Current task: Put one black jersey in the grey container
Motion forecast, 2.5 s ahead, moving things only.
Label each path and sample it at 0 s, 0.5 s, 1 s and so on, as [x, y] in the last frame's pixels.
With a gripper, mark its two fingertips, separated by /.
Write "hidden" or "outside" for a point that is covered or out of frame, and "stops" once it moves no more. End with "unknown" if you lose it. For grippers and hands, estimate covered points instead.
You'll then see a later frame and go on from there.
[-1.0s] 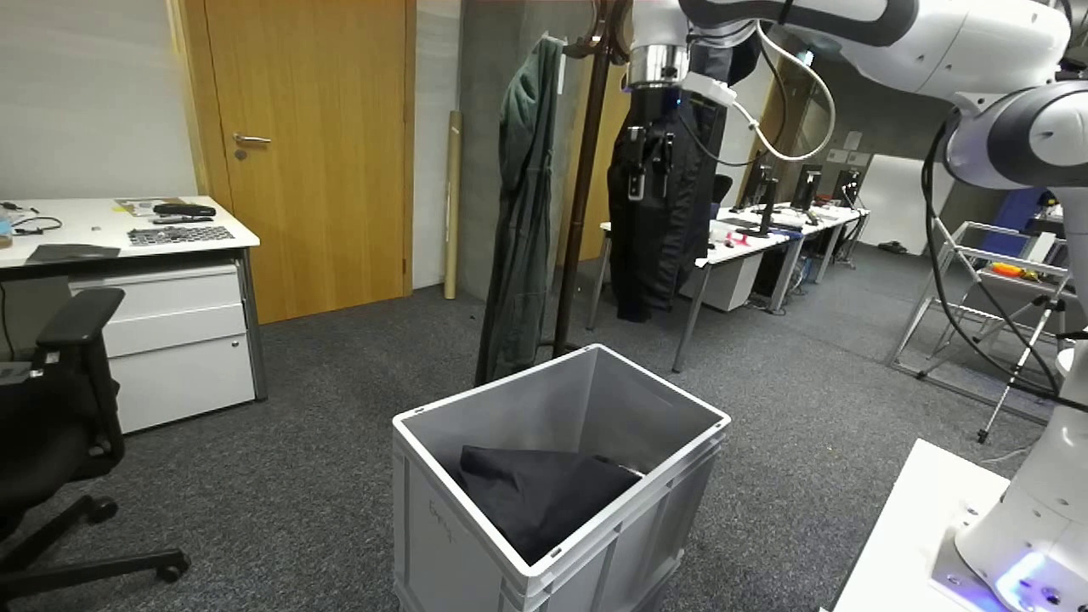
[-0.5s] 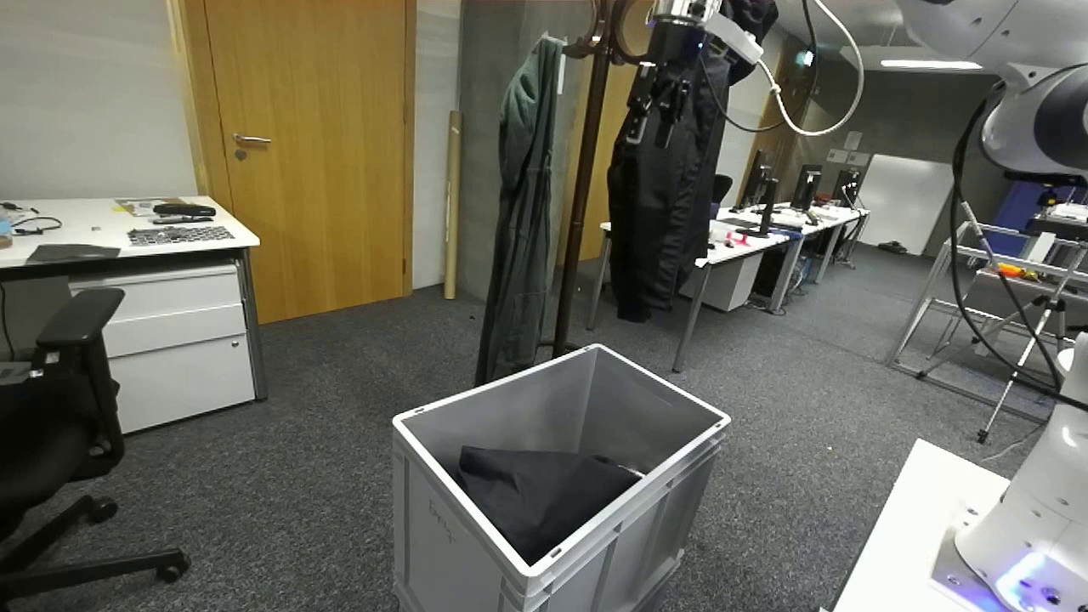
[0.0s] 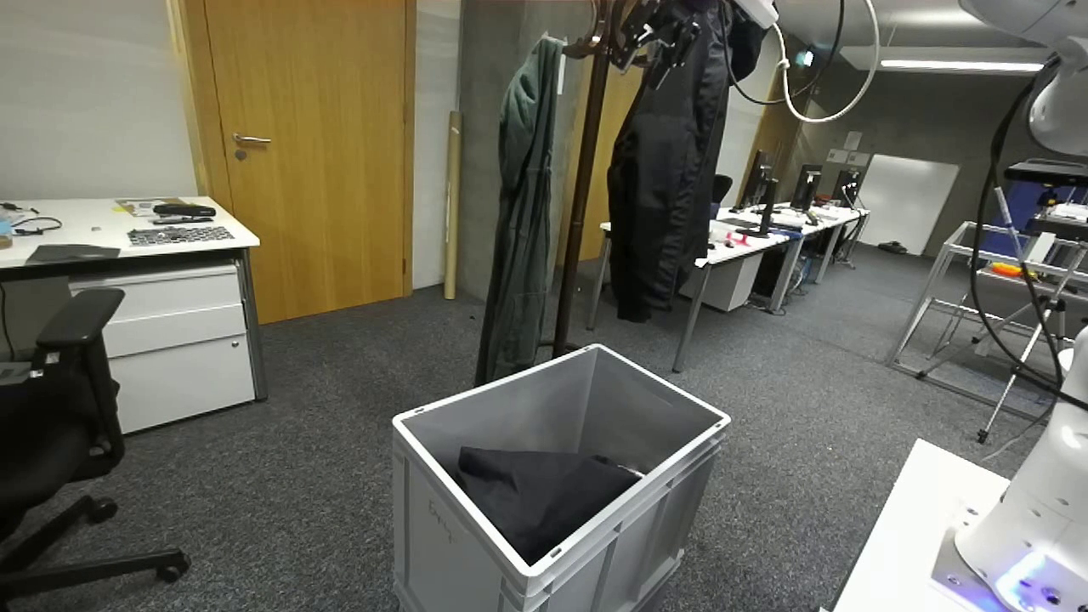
gripper: [650, 87]/[620, 73] [646, 61]/[613, 43] [661, 50]/[626, 25] [685, 58]/[649, 31] stops

